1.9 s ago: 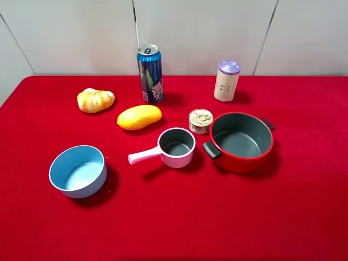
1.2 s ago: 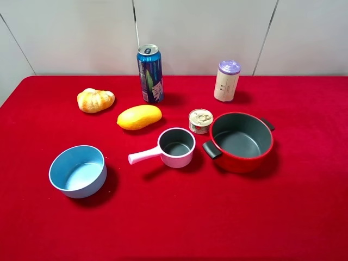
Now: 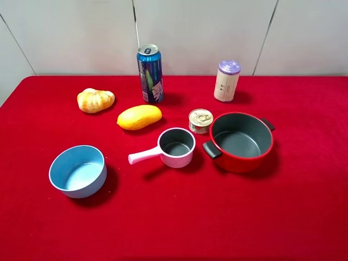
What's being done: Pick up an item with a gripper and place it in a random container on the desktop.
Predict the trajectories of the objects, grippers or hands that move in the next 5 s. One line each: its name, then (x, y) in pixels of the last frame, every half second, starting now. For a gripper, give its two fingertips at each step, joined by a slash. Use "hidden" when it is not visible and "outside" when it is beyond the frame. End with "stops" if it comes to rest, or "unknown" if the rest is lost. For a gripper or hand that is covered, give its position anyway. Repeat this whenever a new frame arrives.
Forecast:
black robot gripper: outside outside outside outside (26, 123)/(0, 94) (54, 104)/(30, 78) (88, 81)/(66, 60) (115, 68)/(96, 50) (138, 66)/(122, 47) (153, 66)/(138, 47) (157, 72)/(144, 53)

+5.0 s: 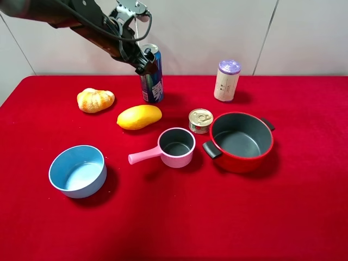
tall blue drink can: (150, 73) (150, 73) (151, 74) (152, 74) (153, 74) (153, 75) (152, 71) (150, 62) (149, 52) (173, 62) (184, 84)
black robot gripper: (157, 71)/(144, 52) (163, 76)/(150, 56) (163, 78)/(153, 59) (163, 80)/(155, 62) (164, 80)/(157, 64) (164, 80)/(157, 66) (162, 75)/(155, 61) (161, 66)/(153, 51) (162, 55)/(153, 39) (187, 67)/(177, 49) (197, 88)/(189, 69)

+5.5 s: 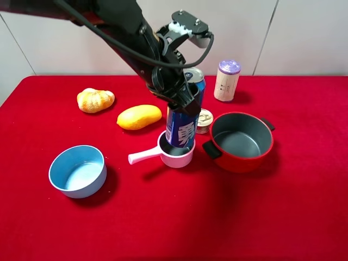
tall blue drink can: (185, 108) (185, 111) (184, 114) (183, 116) (181, 118) (172, 130) (177, 128) (182, 126) stops
black robot gripper: (198, 112)/(191, 91) (197, 116)/(190, 94) (196, 120)/(189, 98) (195, 121)/(189, 99) (196, 121)/(188, 98) (202, 121)/(185, 89) (203, 121)/(185, 89) (204, 121)/(185, 89) (203, 114)/(183, 81) (194, 105)/(171, 68) (156, 112)/(128, 66)

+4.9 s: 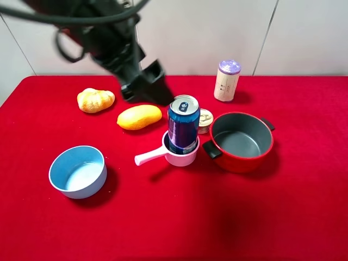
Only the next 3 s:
black robot gripper: (172, 102)/(144, 57) (107, 141)/(80, 96) outside outside outside outside outside

